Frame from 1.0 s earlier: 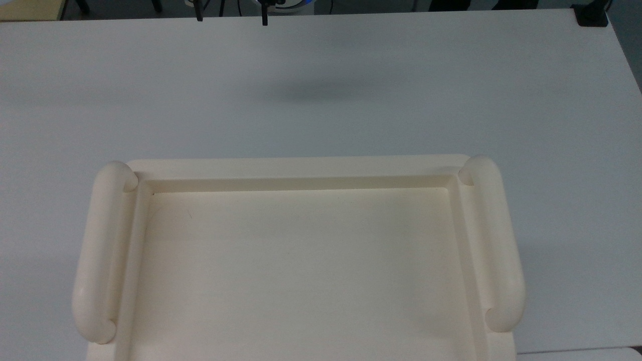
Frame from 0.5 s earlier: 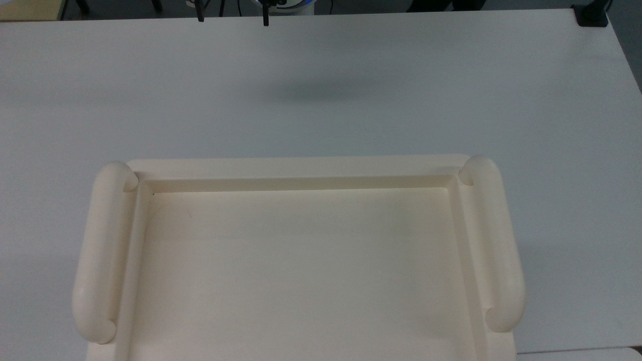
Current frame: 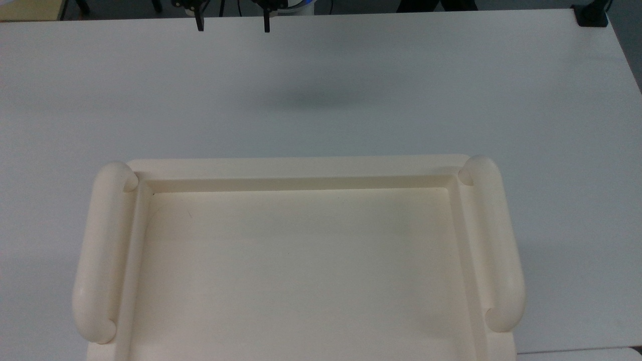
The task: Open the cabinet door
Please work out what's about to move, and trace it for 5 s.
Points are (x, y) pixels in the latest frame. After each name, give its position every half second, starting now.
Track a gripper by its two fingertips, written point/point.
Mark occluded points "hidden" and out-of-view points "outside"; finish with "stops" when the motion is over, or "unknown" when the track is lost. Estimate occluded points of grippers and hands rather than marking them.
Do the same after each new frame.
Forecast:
gripper: (207, 31)/(266, 32) (252, 67)/(314, 65) (289, 114)/(360, 112) (336, 159)/(407, 157) (357, 175)/(425, 172) (368, 185)/(413, 184) (379, 185)/(422, 184) (381, 194)/(413, 194) (391, 196)/(402, 195) (390, 194)/(401, 194) (374, 159)/(389, 160)

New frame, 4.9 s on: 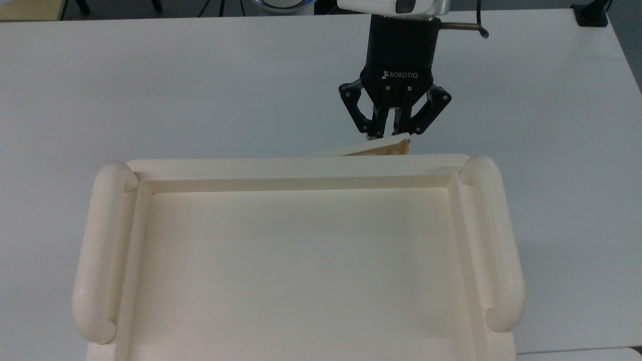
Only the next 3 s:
cream plastic cabinet door: (295, 188) (286, 171) (271, 158) (267, 154) (264, 153) (242, 138) (196, 124)
gripper: (377, 164)/(391, 164) (315, 121)/(369, 128) (265, 58)/(334, 70) (265, 48)/(338, 57) (347, 89)/(422, 86) (301, 106)/(370, 109) (262, 75)/(326, 83)

